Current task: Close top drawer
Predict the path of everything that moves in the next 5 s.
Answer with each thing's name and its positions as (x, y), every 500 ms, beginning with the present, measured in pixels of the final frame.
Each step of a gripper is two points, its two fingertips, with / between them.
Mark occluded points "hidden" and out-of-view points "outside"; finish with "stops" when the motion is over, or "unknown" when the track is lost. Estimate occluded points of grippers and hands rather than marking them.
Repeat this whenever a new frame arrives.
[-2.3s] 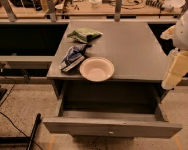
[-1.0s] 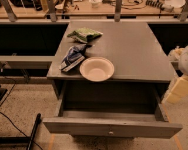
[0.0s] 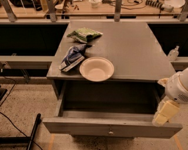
robot gripper with yellow fingers: (158, 82)/(155, 124) (165, 96)/(165, 134) (167, 110)/(167, 131) (166, 123)/(166, 128) (163, 132)/(163, 137) (161, 141)/(160, 146) (151, 144)/(150, 148) (146, 141)/(146, 145) (144, 140)/(144, 144) (139, 136)/(139, 139) (137, 129)/(137, 133)

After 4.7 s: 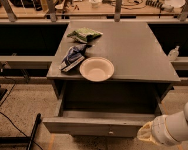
gray wooden top drawer: (111, 109) (111, 105) (110, 101) (110, 97) (110, 93) (109, 91) (109, 88) stops
robot gripper with yellow fingers: (138, 134)/(138, 137) (136, 127)/(136, 130) (135, 120)/(135, 123) (134, 112)/(134, 115) (134, 106)/(134, 109) (134, 103)/(134, 105) (133, 99)/(133, 101) stops

